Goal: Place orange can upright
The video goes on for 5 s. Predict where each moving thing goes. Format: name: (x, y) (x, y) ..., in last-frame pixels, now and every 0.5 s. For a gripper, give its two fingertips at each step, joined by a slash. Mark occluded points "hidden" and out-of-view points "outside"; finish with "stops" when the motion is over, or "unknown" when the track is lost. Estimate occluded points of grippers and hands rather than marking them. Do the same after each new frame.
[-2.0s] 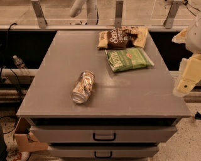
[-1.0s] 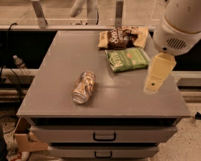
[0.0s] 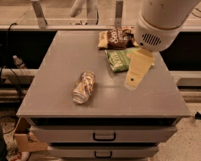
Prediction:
robot gripper: (130, 88)/(146, 36) (116, 79)/(145, 39) (102, 72)/(141, 49) (91, 71)/(135, 57) (80, 73)/(127, 64) (69, 75)/(119, 72) (61, 76)/(112, 75) (62, 77)/(113, 77) (66, 77)/(116, 80) (71, 81)/(114, 85) (74, 81)/(110, 83)

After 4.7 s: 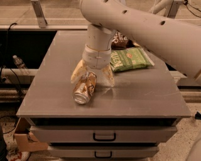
orange can: (85, 87) (88, 85) (91, 82) (93, 78) (95, 73) (95, 69) (96, 67) (98, 67) (99, 67) (99, 65) (99, 65)
robot gripper: (72, 82)/(113, 86) (75, 81)/(109, 81) (78, 80)/(105, 77) (81, 77)/(103, 72) (82, 71)/(102, 66) (83, 65)/(102, 61) (85, 65)/(100, 57) (87, 69)/(99, 56) (89, 70)/(99, 54) (91, 69)/(99, 50) (90, 69)/(98, 50)

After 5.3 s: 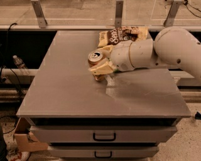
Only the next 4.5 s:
robot gripper: (90, 70)/(97, 51) (91, 70)/(99, 51) (92, 70)/(99, 52) (92, 70)/(99, 52) (92, 70)/(100, 53) (92, 70)/(99, 53) (91, 70)/(98, 53) (91, 73)/(100, 51) (91, 82)/(106, 45) (99, 80)/(112, 42)

